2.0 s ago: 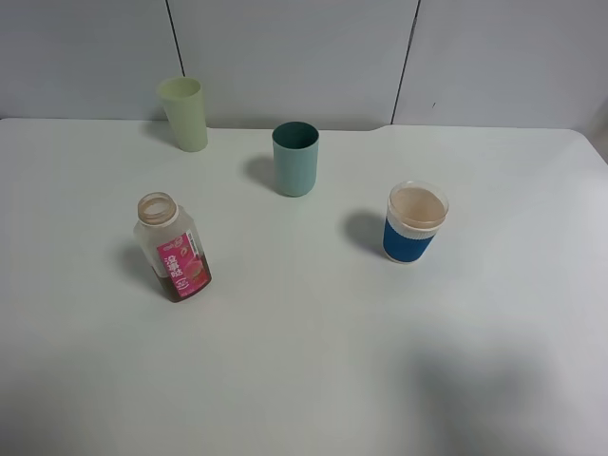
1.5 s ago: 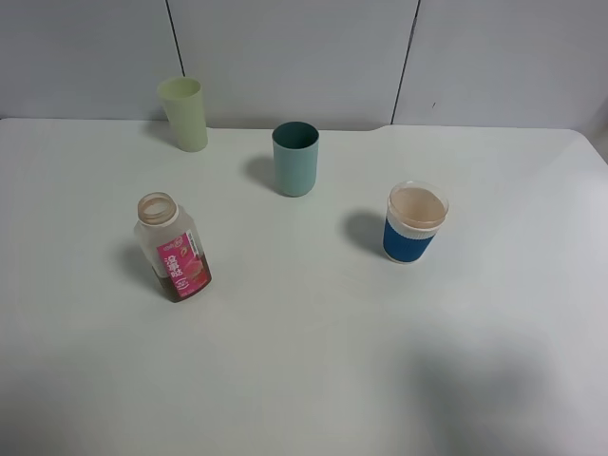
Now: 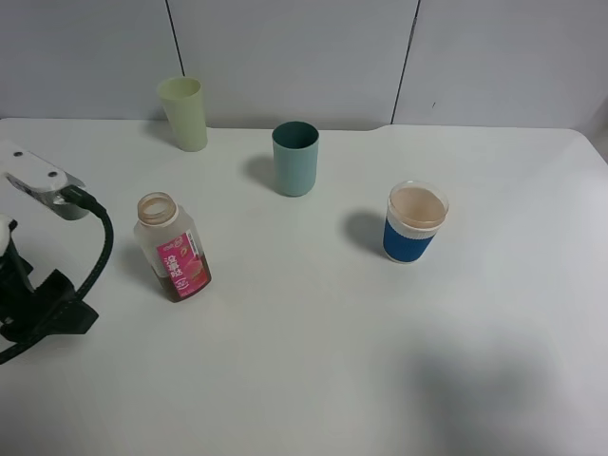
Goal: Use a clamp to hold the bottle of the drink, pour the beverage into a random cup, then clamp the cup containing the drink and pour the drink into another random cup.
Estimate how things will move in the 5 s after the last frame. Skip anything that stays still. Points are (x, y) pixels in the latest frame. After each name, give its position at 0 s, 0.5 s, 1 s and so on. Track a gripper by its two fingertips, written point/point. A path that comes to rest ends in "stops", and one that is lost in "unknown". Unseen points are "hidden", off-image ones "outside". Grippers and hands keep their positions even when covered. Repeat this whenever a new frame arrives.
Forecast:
pink-labeled drink bottle: (173, 250) (173, 250) (173, 250) (173, 250) (173, 250) (173, 250) (174, 250) (174, 249) (171, 247) (145, 222) (144, 187)
black robot gripper: (97, 315)/(30, 266) (143, 318)/(77, 275) (153, 295)/(97, 246) (192, 286)/(142, 240) (214, 276)/(161, 234) (216, 268)/(159, 231) (210, 261)/(161, 233) (199, 256)/(163, 238) (197, 253)/(160, 235) (171, 227)/(131, 213) (174, 197)/(128, 184)

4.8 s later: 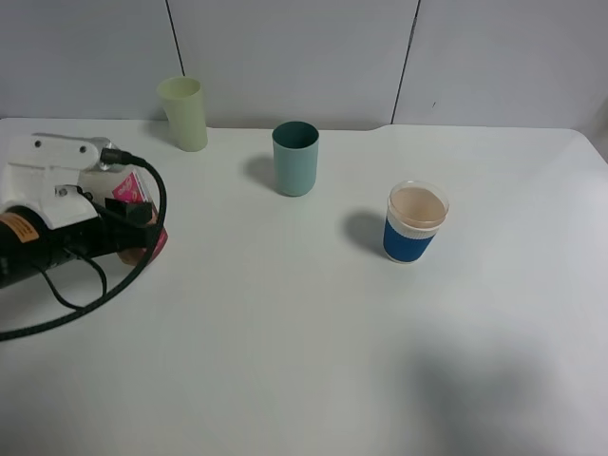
pink-labeled drink bottle: (126, 205) (169, 160) (221, 142) (279, 145) (330, 148) (347, 149) (363, 151) (378, 151) (381, 137) (378, 127) (373, 130)
black robot gripper: (152, 209)/(110, 197) (206, 180)/(154, 164) (260, 175)/(207, 143) (314, 188)/(267, 130) (361, 199)/(320, 116) (363, 196)/(331, 101) (366, 193)/(341, 86) (369, 188)/(353, 71) (372, 174)/(370, 53) (369, 166)/(369, 47) (361, 168)/(367, 56)

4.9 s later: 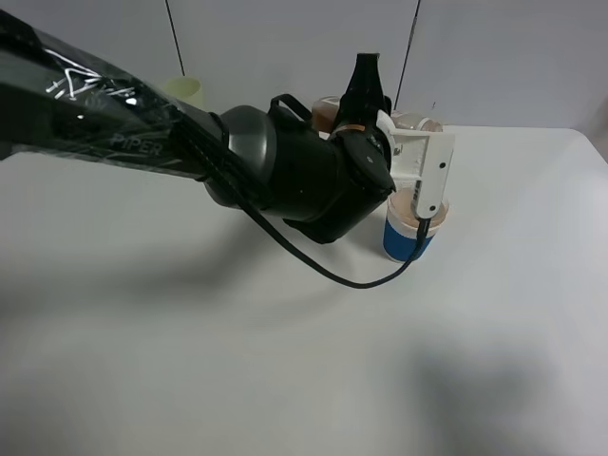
pink-labeled drink bottle: (374, 128) (373, 125) (373, 118) (373, 112) (372, 108) (371, 105) (370, 102) (370, 99) (369, 96) (368, 93) (368, 88)
black robot gripper: (362, 167)/(369, 55) (360, 164)/(370, 53) (359, 157)/(373, 48) (358, 152)/(376, 42) (357, 148)/(379, 39) (356, 145)/(380, 37) (355, 142)/(381, 34) (354, 139)/(383, 33) (353, 136)/(384, 30) (351, 133)/(385, 26) (351, 128)/(390, 23)

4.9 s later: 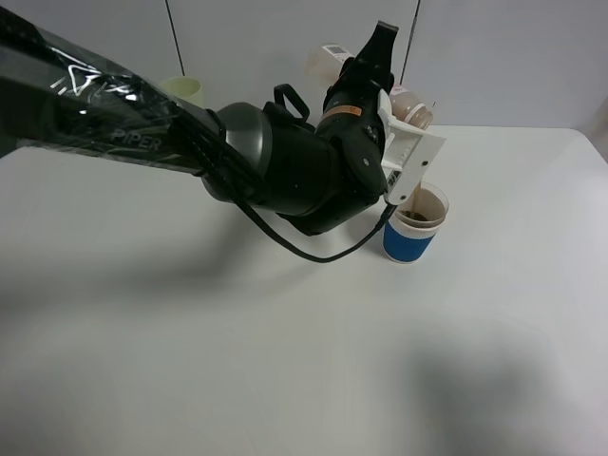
pink-labeled drink bottle: (368, 89) (372, 81) (374, 76) (386, 72) (398, 67) (407, 59) (390, 60) (373, 61) (328, 58) (247, 71) (175, 115)
black robot gripper: (351, 129)/(389, 24) (351, 121)/(397, 16) (352, 116)/(401, 12) (362, 111)/(418, 10) (371, 106)/(433, 7) (383, 102)/(447, 7) (392, 121)/(414, 37) (401, 141)/(380, 68) (369, 123)/(317, 73) (281, 108)/(228, 81) (203, 134)/(157, 116)

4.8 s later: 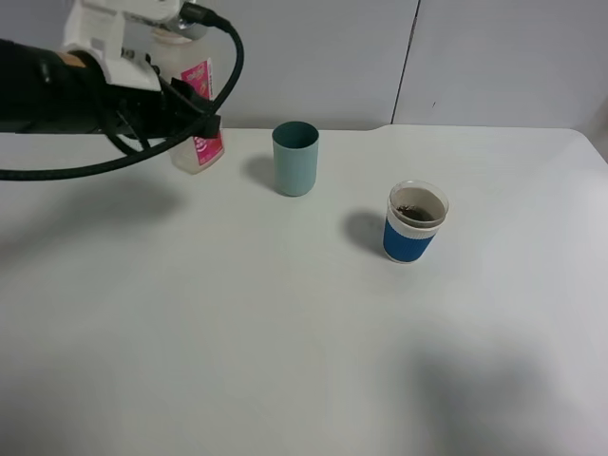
pink-labeled drink bottle: (190, 102) (143, 143) (130, 174) (145, 199) (154, 211) (157, 214) stops
black robot gripper: (219, 123)/(171, 105) (169, 156)/(126, 141) (154, 185)/(115, 169) (167, 209)/(131, 191) (176, 219)/(140, 201) (178, 222)/(142, 204) (172, 218)/(128, 198) (159, 210)/(100, 185) (137, 193)/(64, 167) (75, 143)/(0, 122) outside

